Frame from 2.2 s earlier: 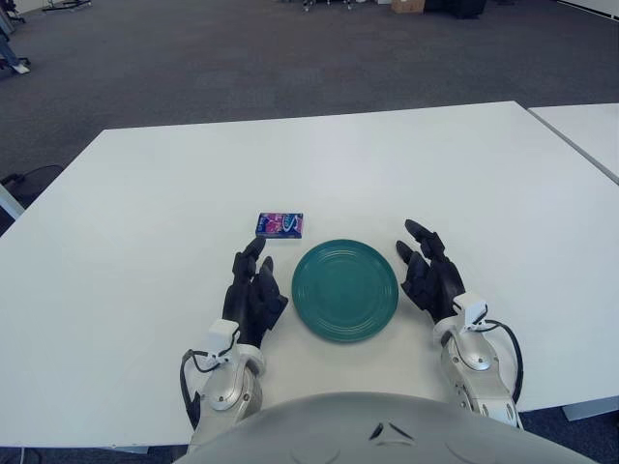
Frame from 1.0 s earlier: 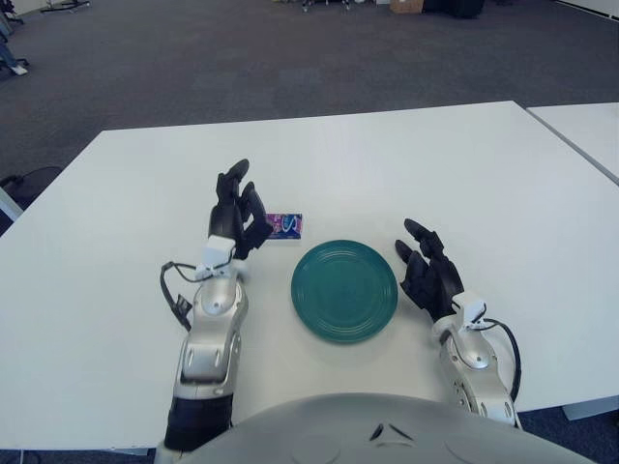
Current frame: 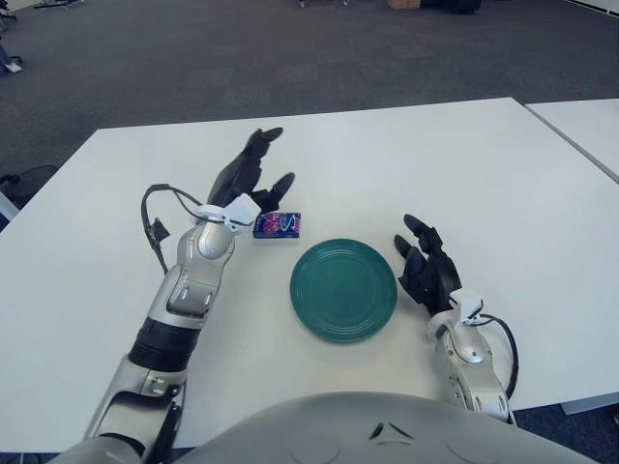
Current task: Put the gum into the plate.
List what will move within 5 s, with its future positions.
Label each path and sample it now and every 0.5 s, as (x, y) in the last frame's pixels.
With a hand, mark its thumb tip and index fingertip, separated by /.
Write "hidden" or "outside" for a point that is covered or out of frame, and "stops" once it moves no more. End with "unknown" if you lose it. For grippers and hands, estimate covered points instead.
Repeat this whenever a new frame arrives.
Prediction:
blue and pink gum pack: (280, 225) (280, 225) (280, 225) (280, 225) (280, 225) (278, 217) (276, 209) (274, 212) (275, 199) (284, 187) (302, 193)
left robot hand: (292, 175)/(280, 130) (292, 218)/(294, 171) (287, 240)/(296, 195) (287, 245)/(295, 202) (288, 246)/(294, 206) (286, 234)/(294, 203) (284, 222)/(294, 200) (284, 227)/(294, 202) (283, 214)/(295, 188) (290, 205)/(307, 175) (308, 214)/(329, 179)

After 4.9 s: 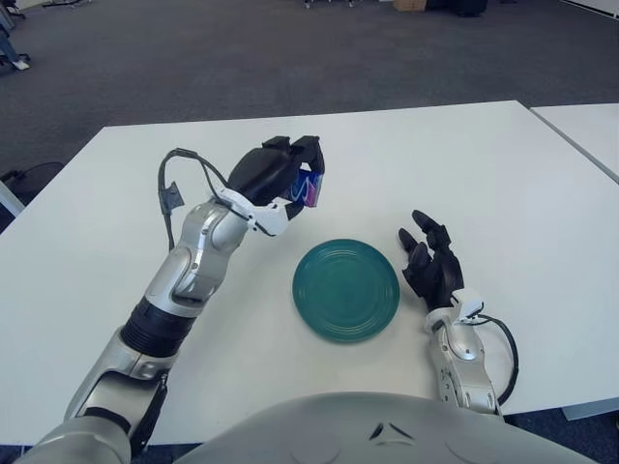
blue and pink gum pack: (295, 186) (325, 224) (341, 253) (344, 264) (346, 275) (349, 287) stops
left robot hand: (301, 206)/(321, 171) (330, 245)/(354, 213) (344, 271)/(371, 243) (346, 281)/(372, 261) (349, 293)/(377, 268) (355, 310)/(388, 269) (356, 318)/(394, 262) (356, 312)/(394, 248) (333, 256)/(340, 201) (292, 224)/(292, 188) (268, 234)/(266, 206)

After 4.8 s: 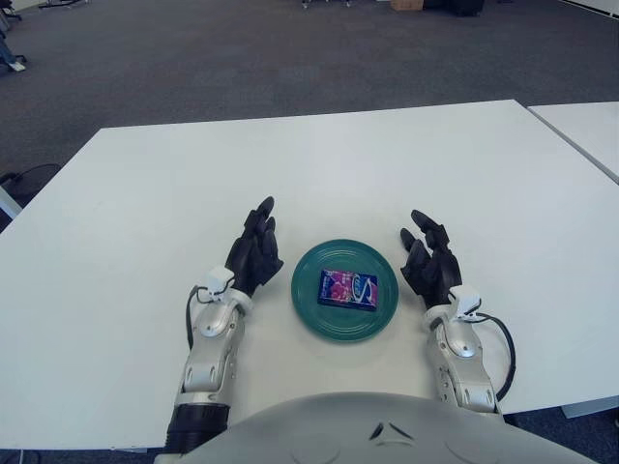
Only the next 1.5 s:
left robot hand: (270, 232)/(271, 198) (266, 237)/(258, 218) (263, 236)/(254, 218) (274, 238)/(265, 220)

